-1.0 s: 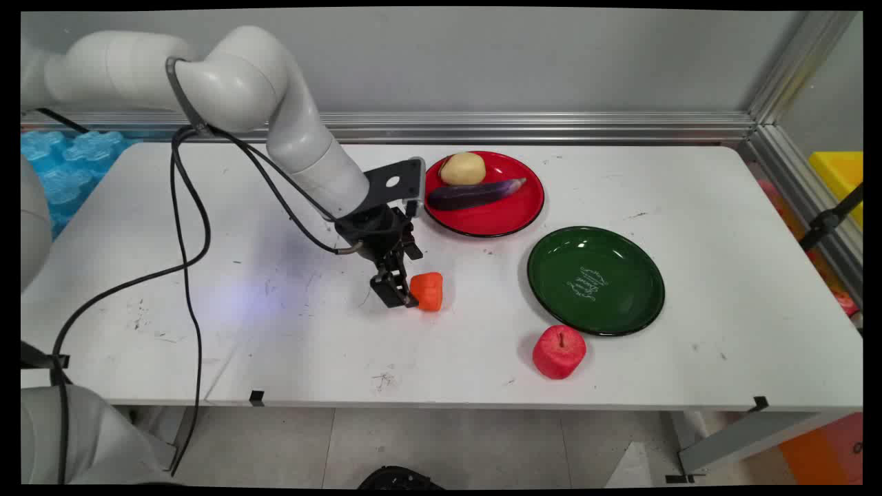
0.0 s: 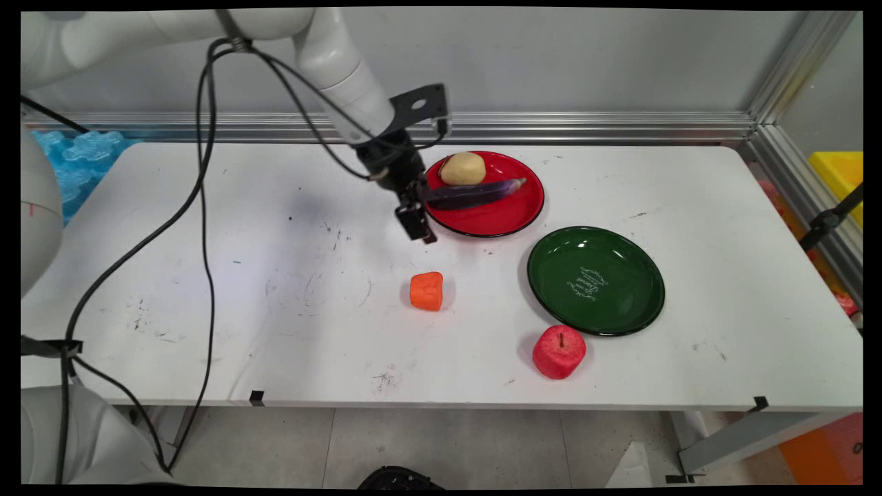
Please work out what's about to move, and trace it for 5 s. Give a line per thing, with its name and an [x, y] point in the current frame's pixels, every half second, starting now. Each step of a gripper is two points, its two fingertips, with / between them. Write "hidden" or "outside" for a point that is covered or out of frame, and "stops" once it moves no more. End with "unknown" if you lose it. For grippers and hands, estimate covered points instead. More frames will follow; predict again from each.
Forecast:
purple eggplant: [473, 194] [473, 194] [473, 194] [473, 194] [474, 194] [475, 194] [478, 191] [481, 189] [480, 192] [447, 220] [420, 237]
robot gripper: [430, 240]/[431, 204] [460, 218]/[458, 181] [483, 205]/[477, 170] [493, 203]/[486, 171] [497, 206]/[489, 176] [501, 207]/[493, 180] [505, 204]/[498, 179] [509, 200]/[502, 178] [507, 202]/[502, 182] [475, 228]/[473, 208] [447, 247]/[447, 228]

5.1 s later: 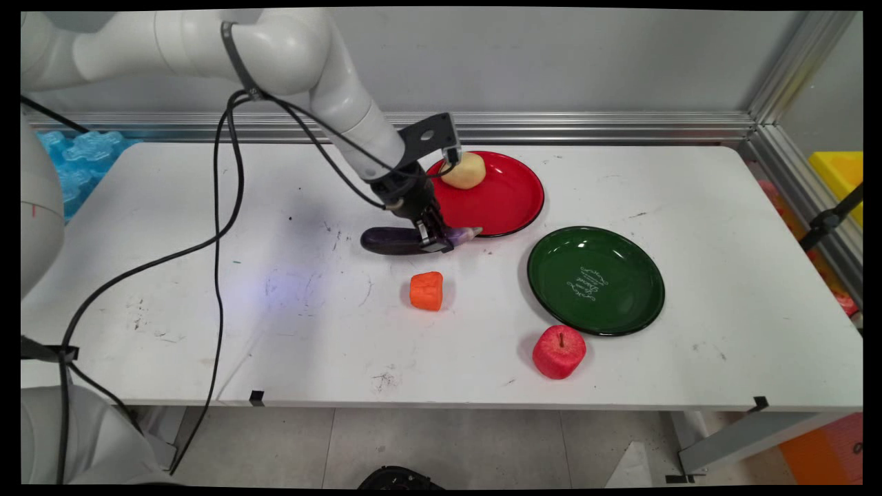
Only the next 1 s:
purple eggplant: [416, 240] [410, 249] [406, 255]
robot gripper: [444, 249]/[444, 230] [437, 258]/[437, 239] [432, 265]/[432, 246]

